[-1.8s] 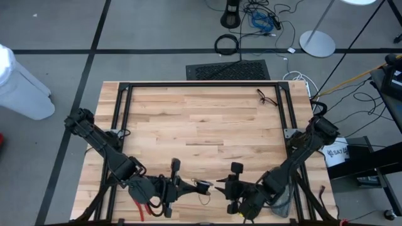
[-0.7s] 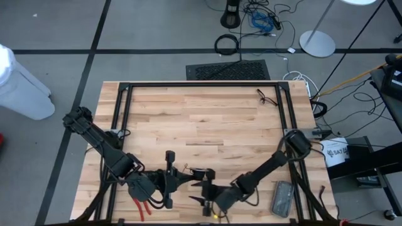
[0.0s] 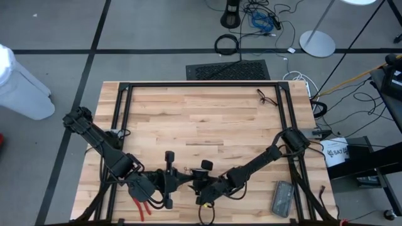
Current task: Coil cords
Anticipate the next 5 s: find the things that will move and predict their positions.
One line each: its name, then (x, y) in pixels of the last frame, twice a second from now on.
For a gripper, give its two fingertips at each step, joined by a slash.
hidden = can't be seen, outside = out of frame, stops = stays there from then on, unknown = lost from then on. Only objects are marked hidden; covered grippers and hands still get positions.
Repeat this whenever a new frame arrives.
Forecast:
black spool of thin wire: (199, 173) (199, 173) (199, 172) (199, 172) (198, 172) (197, 172) (194, 178) (191, 191) (188, 193) (187, 195) (190, 191)
robot's left gripper: (193, 177)/(193, 177) (193, 176)/(193, 176) (193, 176)/(193, 176) (193, 176)/(193, 176) (193, 176)/(193, 176) (193, 175)/(193, 175) (189, 180)/(189, 181) (185, 192)/(185, 193) (183, 194)/(183, 194) (181, 198)/(181, 198) (185, 192)/(185, 192)
robot's right gripper: (189, 184)/(191, 176) (191, 186)/(192, 179) (191, 183)/(191, 183) (190, 185)/(190, 181) (190, 184)/(190, 183) (190, 186)/(190, 186) (210, 190)/(210, 190) (230, 204)/(230, 204) (229, 215)/(229, 215) (232, 223)/(232, 223) (227, 225)/(227, 225)

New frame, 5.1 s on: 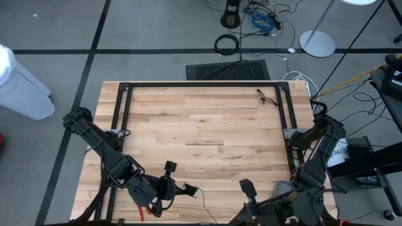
black spool of thin wire: (190, 190) (191, 187) (192, 184) (192, 175) (193, 175) (193, 175) (193, 175) (188, 181) (187, 176) (192, 185) (197, 193)
robot's left gripper: (185, 192)/(185, 192) (185, 192)/(185, 192) (186, 190)/(186, 190) (187, 178)/(187, 178) (188, 178)/(188, 178) (188, 178)/(188, 178) (188, 178)/(188, 178) (183, 183)/(183, 183) (182, 179)/(182, 179) (183, 186)/(183, 186) (192, 198)/(192, 198)
robot's right gripper: outside outside (219, 210)/(219, 210) (208, 181)/(208, 178) (192, 172)/(193, 166) (186, 172)/(187, 167) (185, 169)/(185, 169) (195, 180)/(195, 180) (208, 186)/(208, 186) (207, 187)/(207, 187) (202, 189)/(202, 189)

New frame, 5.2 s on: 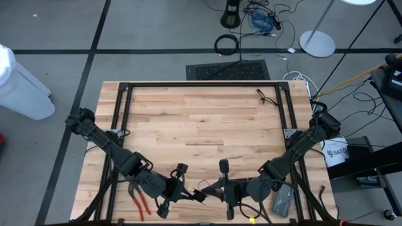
black spool of thin wire: (199, 196) (201, 203) (203, 209) (206, 211) (208, 210) (212, 190) (213, 182) stops
robot's left gripper: (193, 198)/(193, 198) (195, 204)/(195, 204) (197, 209)/(197, 209) (199, 215)/(198, 215) (201, 211)/(201, 212) (205, 192)/(205, 193) (209, 181)/(209, 181) (207, 185)/(207, 185) stops
robot's right gripper: (201, 190)/(201, 190) (196, 193)/(196, 193) (196, 193)/(195, 191) (200, 193)/(199, 189) (212, 171)/(212, 168) (219, 177)/(220, 174) (205, 176)/(209, 168) (202, 176)/(205, 168) (200, 175)/(204, 167) stops

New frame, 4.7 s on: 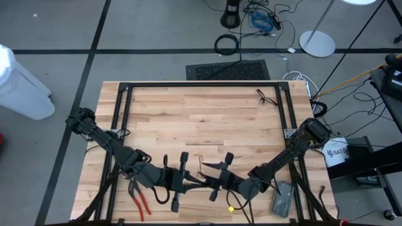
black spool of thin wire: (212, 183) (212, 183) (212, 183) (212, 183) (212, 183) (211, 186) (209, 187) (208, 182) (205, 181) (203, 181) (201, 186)
robot's left gripper: (207, 185)/(207, 185) (207, 185)/(207, 185) (207, 185)/(207, 185) (207, 185)/(207, 185) (207, 185)/(207, 185) (206, 185)/(206, 186) (204, 188)/(203, 188) (203, 185)/(203, 185) (201, 183)/(201, 183) (197, 181)/(197, 181) (194, 188)/(194, 188)
robot's right gripper: (199, 171)/(202, 164) (204, 172)/(207, 165) (198, 170)/(202, 163) (195, 174)/(198, 167) (195, 169)/(196, 167) (196, 170)/(196, 170) (205, 183)/(205, 183) (217, 193)/(217, 193) (228, 200)/(228, 200) (233, 205)/(233, 205) (229, 200)/(229, 200)

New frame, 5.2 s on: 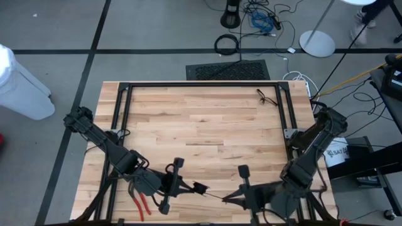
black spool of thin wire: (200, 188) (199, 195) (199, 199) (200, 204) (203, 207) (203, 210) (204, 209) (205, 207) (207, 201) (208, 193) (208, 188)
robot's left gripper: (194, 190)/(194, 190) (194, 196)/(194, 196) (192, 201)/(192, 201) (194, 204)/(194, 204) (196, 208)/(196, 208) (197, 210)/(197, 210) (195, 216)/(195, 216) (198, 208)/(198, 209) (201, 204)/(201, 204) (202, 194)/(202, 194) (203, 191)/(203, 191)
robot's right gripper: (223, 199)/(223, 199) (204, 189)/(204, 189) (199, 183)/(199, 183) (197, 189)/(197, 189) (196, 190)/(195, 189) (199, 188)/(197, 185) (215, 178)/(214, 174) (225, 176)/(226, 172) (224, 182)/(225, 177) (214, 200)/(215, 195) (206, 206)/(207, 201)

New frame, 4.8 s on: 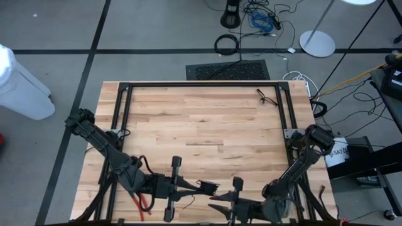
black spool of thin wire: (208, 188) (208, 188) (210, 187) (212, 187) (215, 188) (222, 190) (225, 188) (227, 184) stops
robot's left gripper: (203, 191)/(203, 192) (202, 192)/(202, 193) (204, 191)/(204, 191) (208, 188)/(208, 188) (207, 191)/(207, 193) (204, 189)/(203, 197) (202, 195)/(200, 204) (205, 197)/(204, 206) (207, 186)/(206, 203) (210, 187)/(209, 204) (213, 180)/(213, 196)
robot's right gripper: (209, 203)/(210, 198) (209, 198)/(210, 193) (220, 200)/(221, 194) (216, 195)/(217, 190) (217, 194)/(217, 194) (227, 198)/(227, 198) (231, 194)/(231, 194) (231, 190)/(231, 190) stops

